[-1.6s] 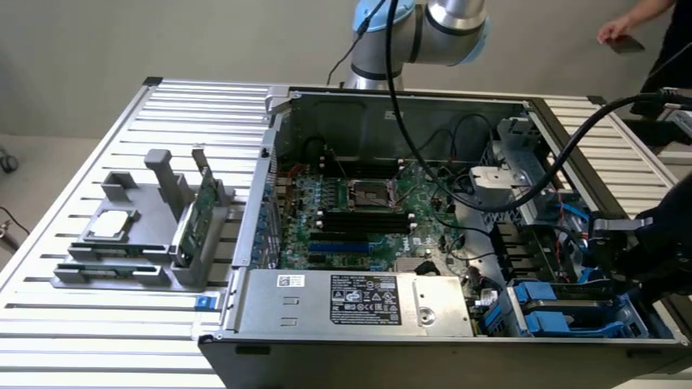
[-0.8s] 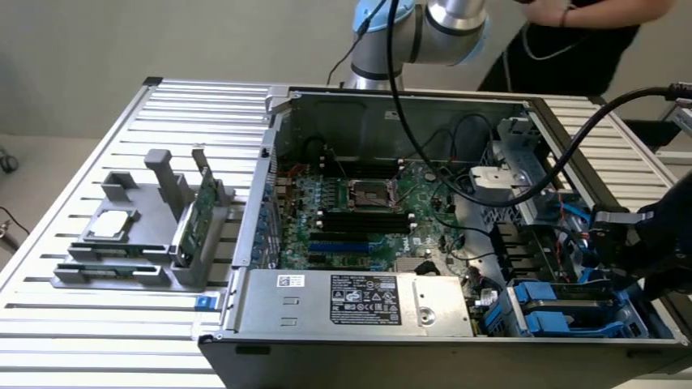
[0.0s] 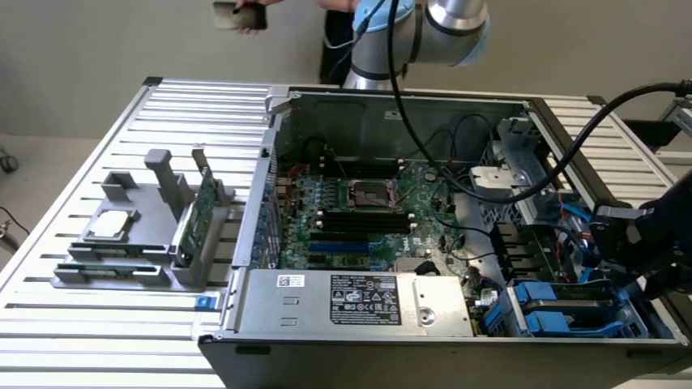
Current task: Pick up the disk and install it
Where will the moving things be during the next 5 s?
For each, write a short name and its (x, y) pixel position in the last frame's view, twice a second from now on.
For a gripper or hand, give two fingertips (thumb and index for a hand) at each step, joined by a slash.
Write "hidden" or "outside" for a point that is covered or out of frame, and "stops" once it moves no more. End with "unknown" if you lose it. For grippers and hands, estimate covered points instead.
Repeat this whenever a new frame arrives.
smartphone: (240, 15) (99, 7) (15, 2) hidden hidden hidden hidden hidden hidden hidden hidden
human hand: (236, 8)/(240, 30) (109, 4)/(112, 18) (32, 2)/(36, 11) outside outside outside outside outside outside outside outside
gripper: (641, 293)/(616, 284) (637, 290)/(613, 280) (635, 291)/(611, 280) (634, 295)/(611, 283) (633, 299)/(610, 285) stops

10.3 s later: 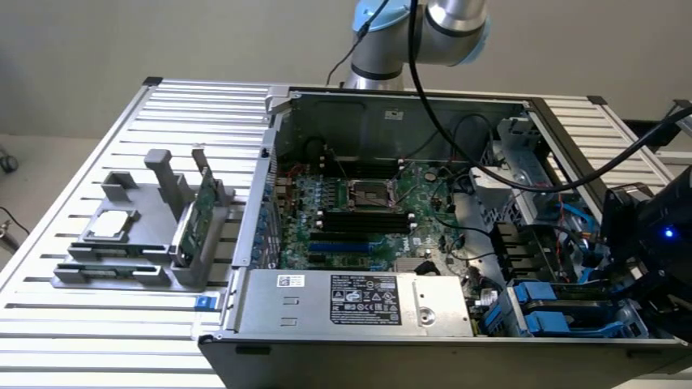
gripper: (615, 301)/(604, 281) (613, 298)/(604, 278) (610, 298)/(601, 278) (607, 298)/(599, 279) (605, 297)/(597, 278) (604, 296)/(596, 276) (602, 290)/(598, 282) (601, 290)/(598, 282) (600, 289)/(597, 281) (593, 287)/(591, 280) (578, 284)/(575, 277)

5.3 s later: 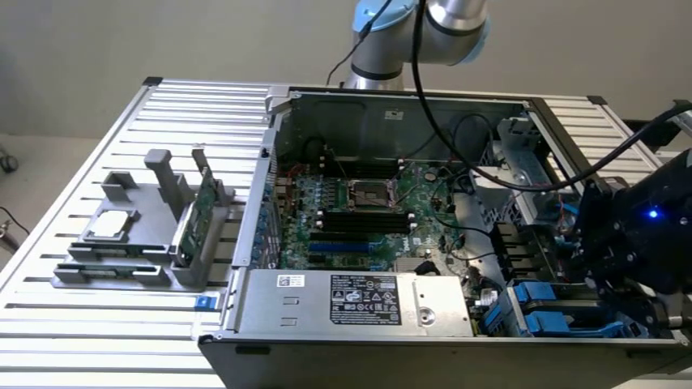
gripper: (572, 281)/(570, 274) (571, 285)/(568, 278) (575, 288)/(573, 281) (578, 291)/(575, 284) (579, 290)/(576, 283) (578, 290)/(575, 283) (579, 289)/(576, 283) (581, 290)/(578, 283) stops

